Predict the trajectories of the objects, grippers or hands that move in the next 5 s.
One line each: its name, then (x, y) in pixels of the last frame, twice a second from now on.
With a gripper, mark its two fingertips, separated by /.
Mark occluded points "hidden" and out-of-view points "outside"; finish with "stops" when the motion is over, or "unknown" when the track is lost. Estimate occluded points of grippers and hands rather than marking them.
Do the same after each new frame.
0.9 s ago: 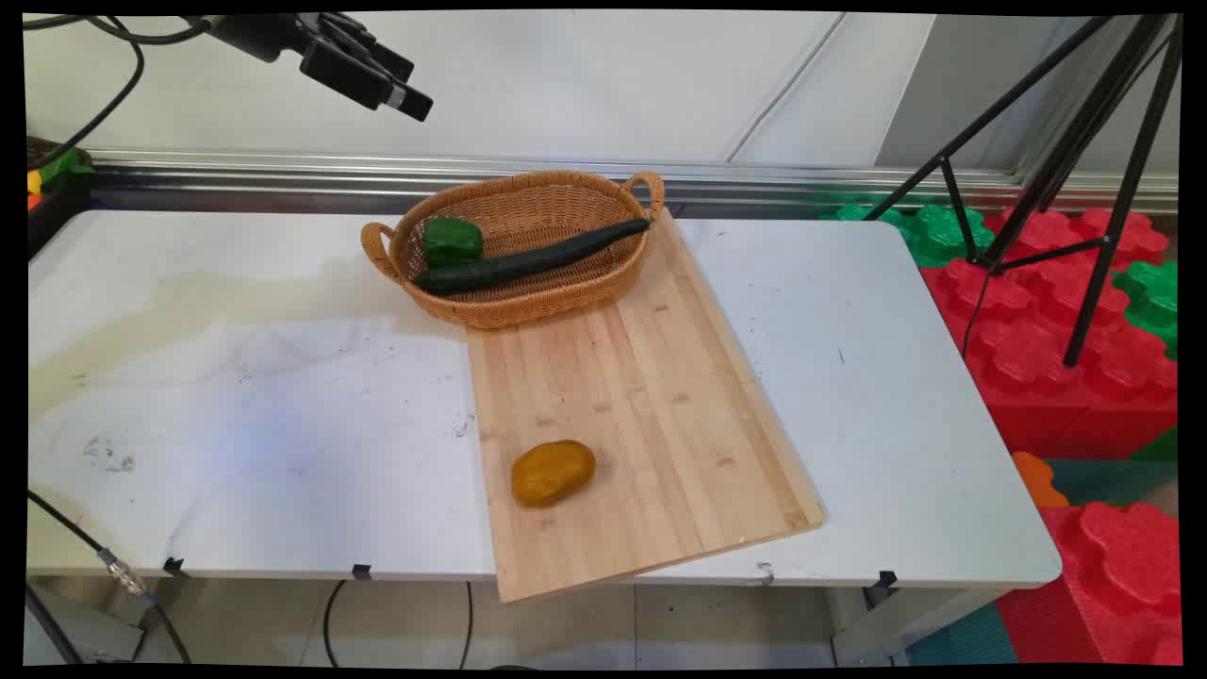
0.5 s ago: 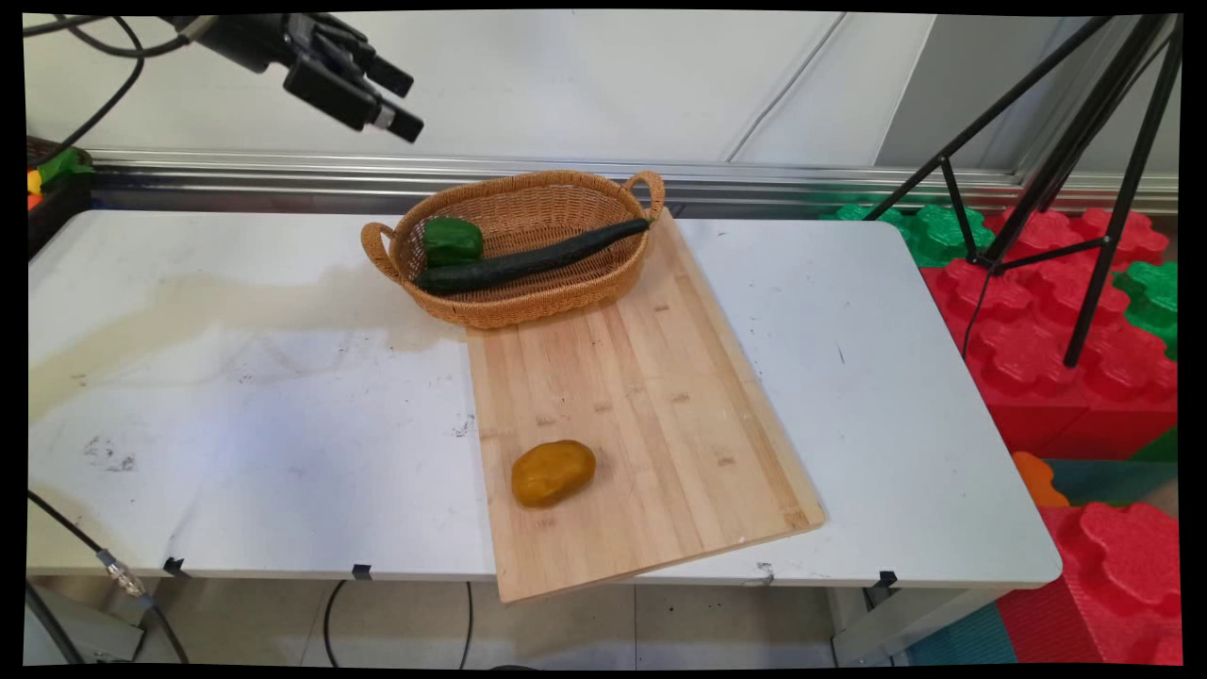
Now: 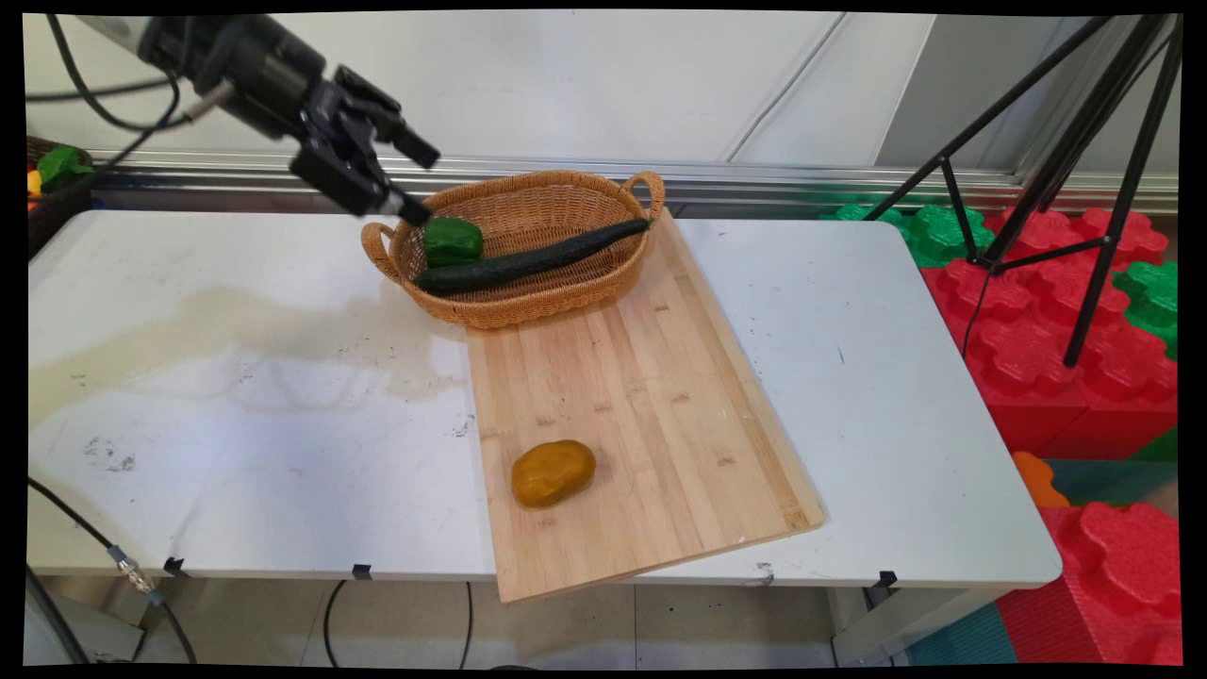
yellow-brown potato: (553, 473) (553, 473) (553, 473) (553, 473) (553, 473) (553, 473) (553, 473) (553, 469) (544, 442) (527, 394) (505, 317)
black robot gripper: (424, 217)/(434, 160) (455, 300)/(464, 239) (486, 384)/(494, 318) (515, 441)/(518, 373) (541, 474)/(537, 407) (556, 490)/(547, 424) (566, 498)/(554, 436) (566, 489)/(553, 442) (560, 463)/(546, 416) (544, 417)/(529, 368) (524, 339)/(509, 292)

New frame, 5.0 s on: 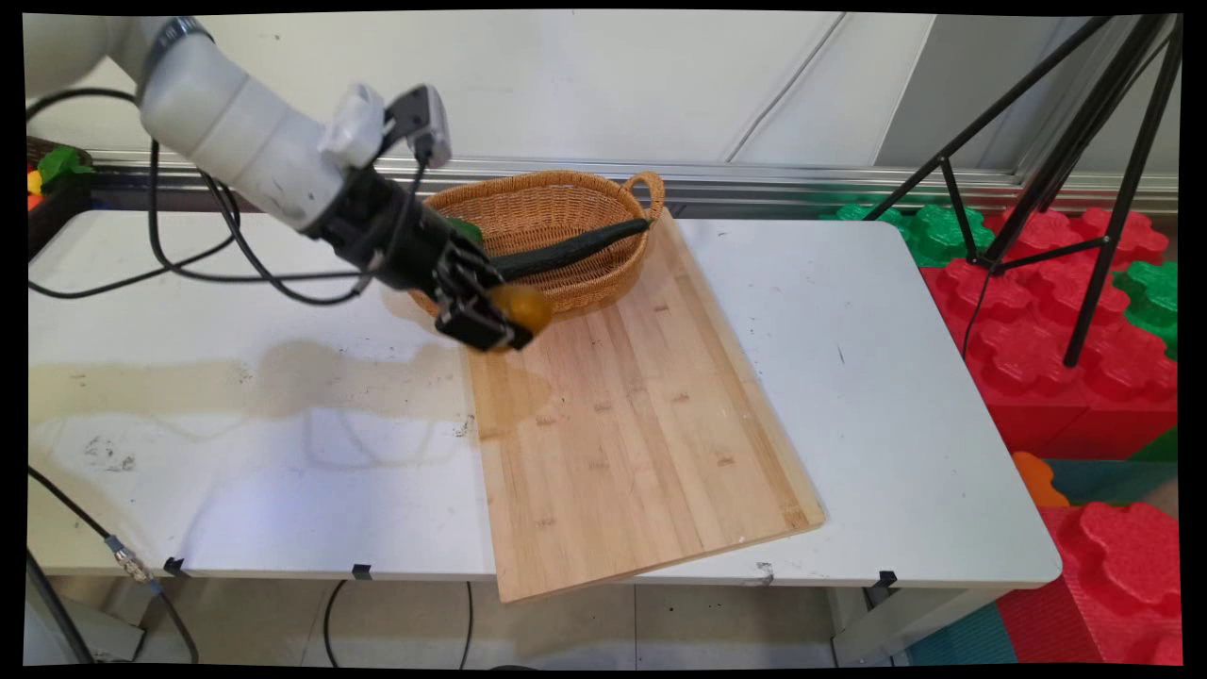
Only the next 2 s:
yellow-brown potato: (505, 317) (486, 257) (479, 217) (480, 196) (494, 189)
black robot gripper: (524, 339)/(509, 292) (505, 274)/(491, 231) (498, 232)/(484, 192) (499, 209)/(486, 174) (513, 202)/(500, 168)

